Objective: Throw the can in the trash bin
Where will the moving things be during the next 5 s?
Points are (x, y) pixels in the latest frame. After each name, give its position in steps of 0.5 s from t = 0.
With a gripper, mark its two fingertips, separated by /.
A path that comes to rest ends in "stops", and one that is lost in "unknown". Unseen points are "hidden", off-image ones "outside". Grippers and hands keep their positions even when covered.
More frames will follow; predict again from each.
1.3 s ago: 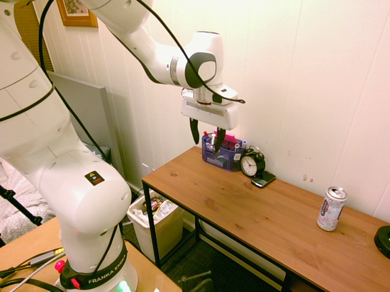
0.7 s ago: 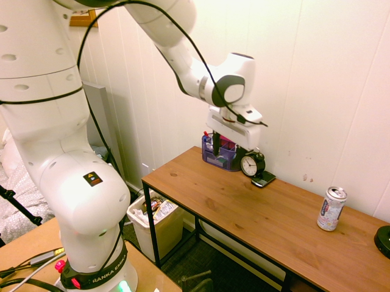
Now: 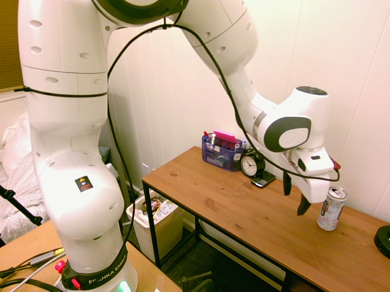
white drink can: (331, 209) (331, 209) (333, 209) (333, 208) (331, 203) (310, 183) (246, 138) (198, 102) (164, 92) (155, 105) (153, 121)
gripper: (297, 213)/(285, 195) (326, 206)/(316, 188) (338, 211)/(329, 194) (336, 214)/(327, 197) (335, 209)/(329, 199) (312, 184)/(307, 177) (254, 147)/(248, 142) (189, 90)/(182, 87) (169, 89)/(162, 88) (157, 104)/(149, 103) (152, 125)/(145, 123)

